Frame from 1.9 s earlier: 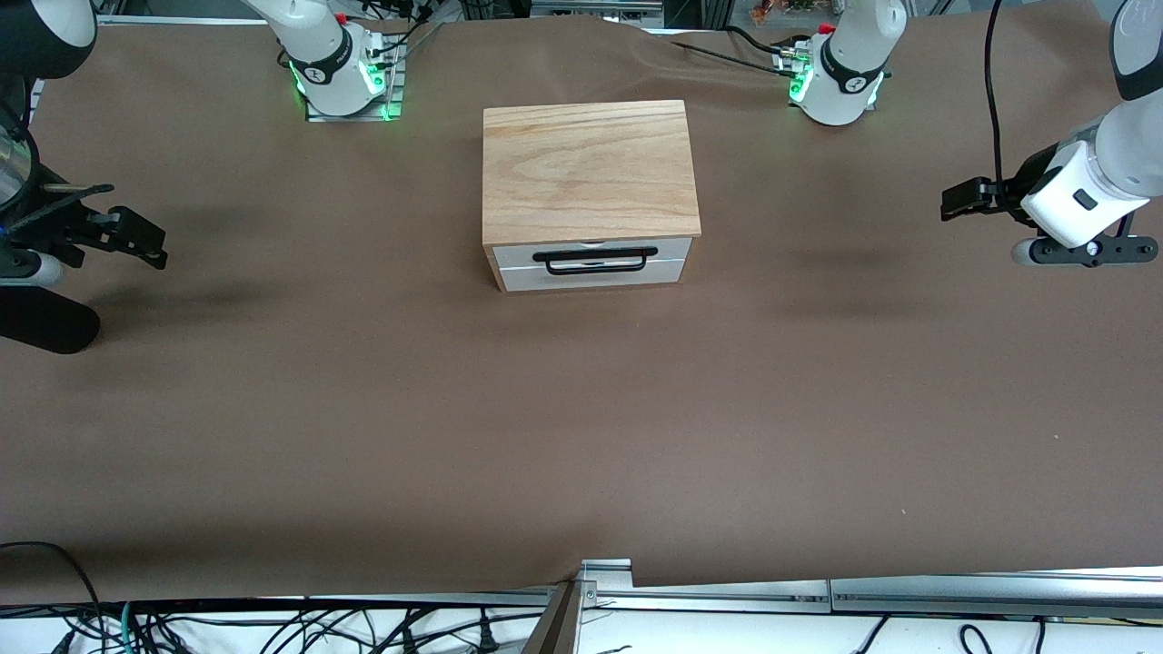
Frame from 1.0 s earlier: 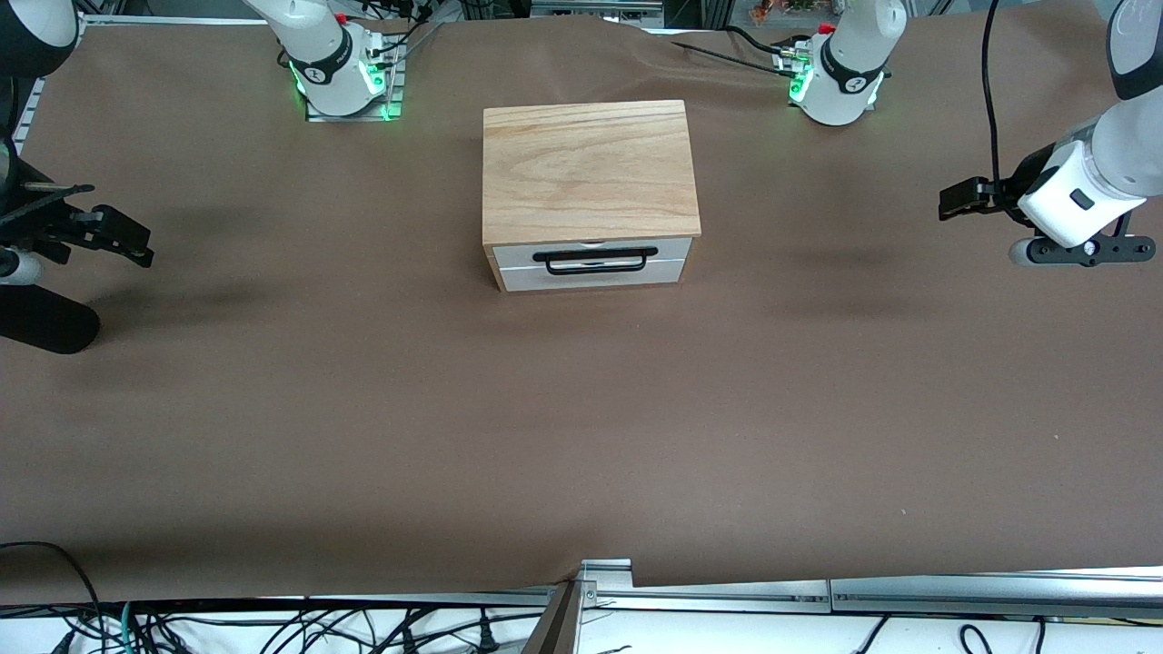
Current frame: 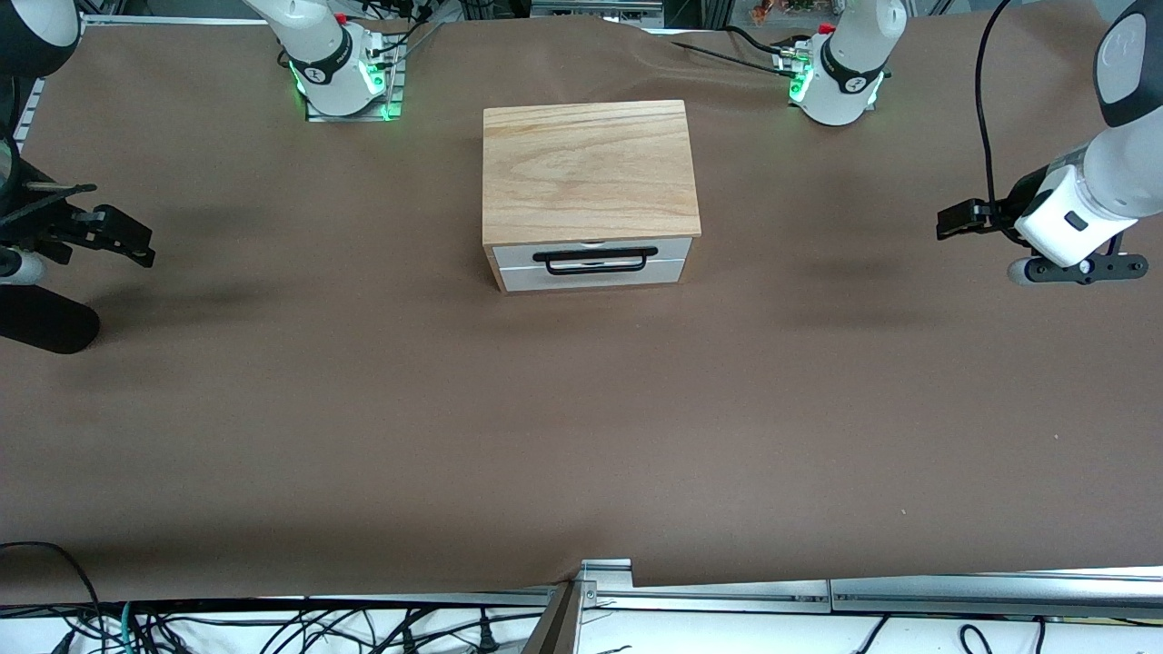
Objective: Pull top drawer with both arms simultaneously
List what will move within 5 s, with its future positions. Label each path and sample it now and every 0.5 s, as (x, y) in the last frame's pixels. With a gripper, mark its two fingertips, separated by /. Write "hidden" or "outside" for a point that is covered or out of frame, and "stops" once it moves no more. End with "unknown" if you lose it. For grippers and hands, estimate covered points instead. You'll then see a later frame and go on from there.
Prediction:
robot's left gripper: (940, 232)/(1004, 230) (928, 246)/(989, 244) (891, 270)/(946, 267) (822, 283)/(867, 283) (759, 287)/(784, 297) (700, 268)/(700, 285) (656, 259)/(653, 279) (633, 250)/(630, 269) (627, 258)/(627, 264) stops
robot's right gripper: (71, 258)/(147, 261) (70, 258)/(146, 261) (108, 262)/(178, 264) (241, 287)/(285, 282) (354, 315)/(368, 302) (452, 313)/(450, 295) (517, 293)/(518, 270) (551, 295)/(553, 271) (562, 291)/(564, 266) (566, 283)/(567, 261) (564, 271)/(563, 251)

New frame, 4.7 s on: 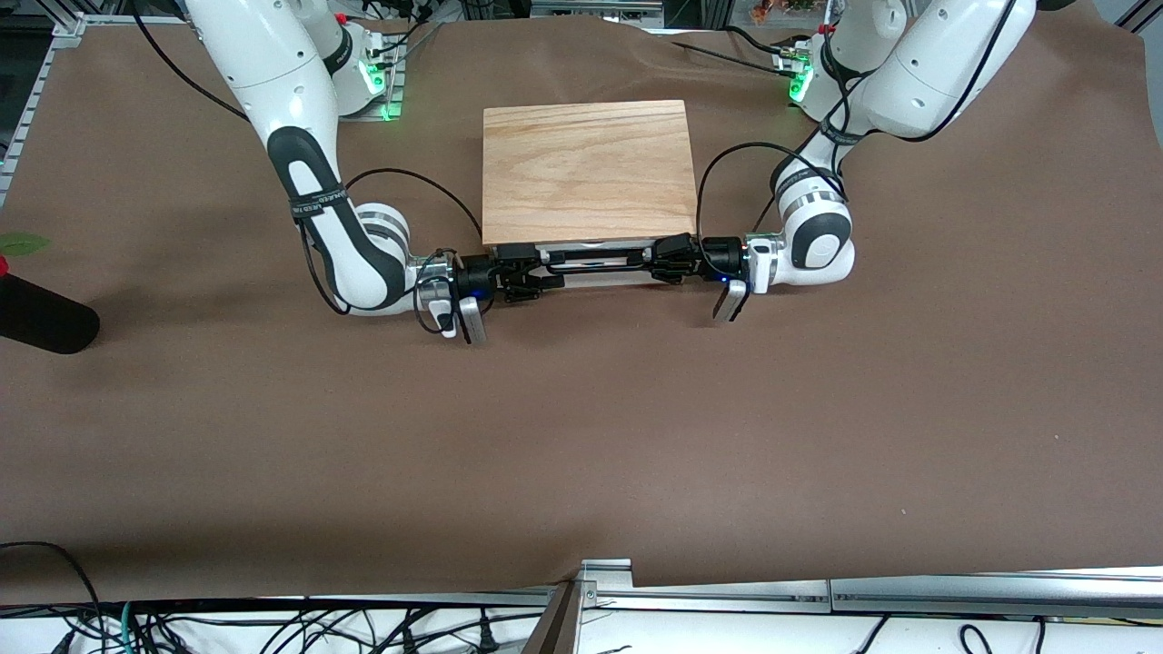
wooden top drawer with white front and black handle: (591, 191) (591, 191) (591, 191) (591, 191) (591, 197) (592, 213) (594, 234) (596, 256) (597, 275) (599, 290) (600, 292)
robot's left gripper: (627, 258)/(626, 263) (627, 258)/(626, 263) (627, 258)/(626, 263) (627, 258)/(626, 263) (628, 260)/(627, 264) (630, 280)/(629, 284) (632, 304)/(631, 307) (634, 326)/(634, 328) (636, 347)/(636, 349) (641, 360)/(641, 361) (666, 375)/(664, 374)
robot's right gripper: (566, 278)/(566, 256) (564, 270)/(564, 252) (564, 268)/(563, 259) (563, 268)/(563, 263) (564, 272)/(563, 266) (565, 292)/(565, 287) (566, 317)/(566, 312) (567, 339)/(567, 335) (568, 361)/(569, 357) (554, 381)/(555, 374) (508, 405)/(509, 384)

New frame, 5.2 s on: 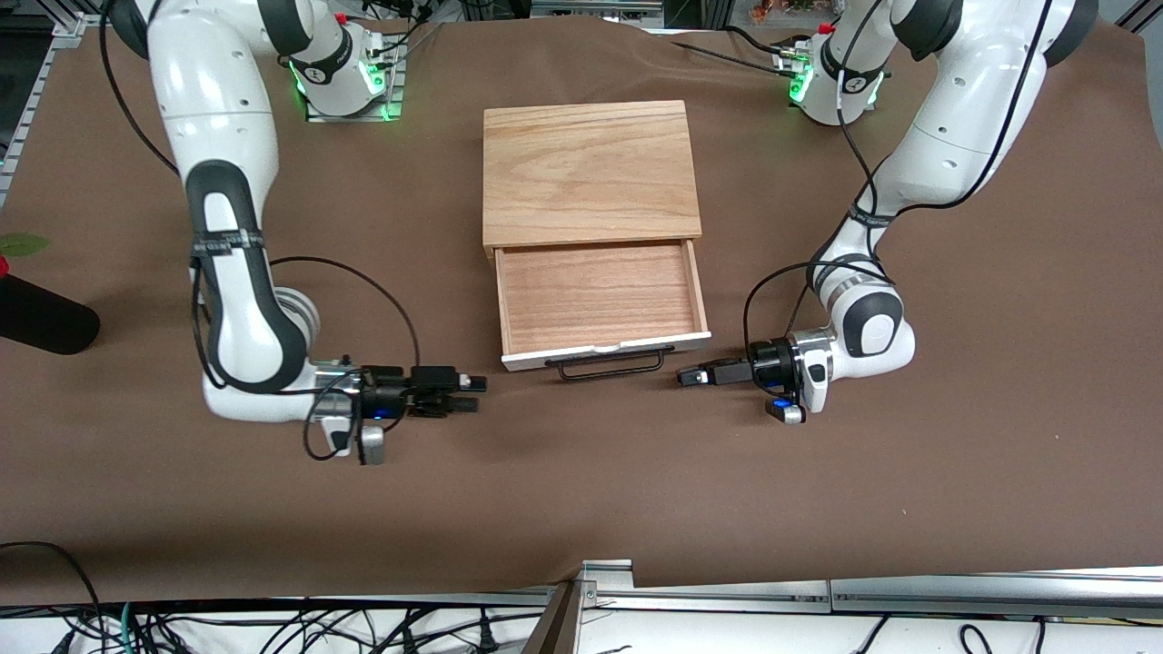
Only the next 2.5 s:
robot's left gripper: (680, 379)/(676, 375) (748, 350)/(760, 348) (870, 265)/(915, 276) (965, 220)/(1034, 230) stops
robot's right gripper: (478, 403)/(486, 384) (357, 390)/(386, 373) (257, 353)/(296, 346) (140, 310)/(201, 308) (7, 225)/(86, 225) (58, 205)/(130, 207)

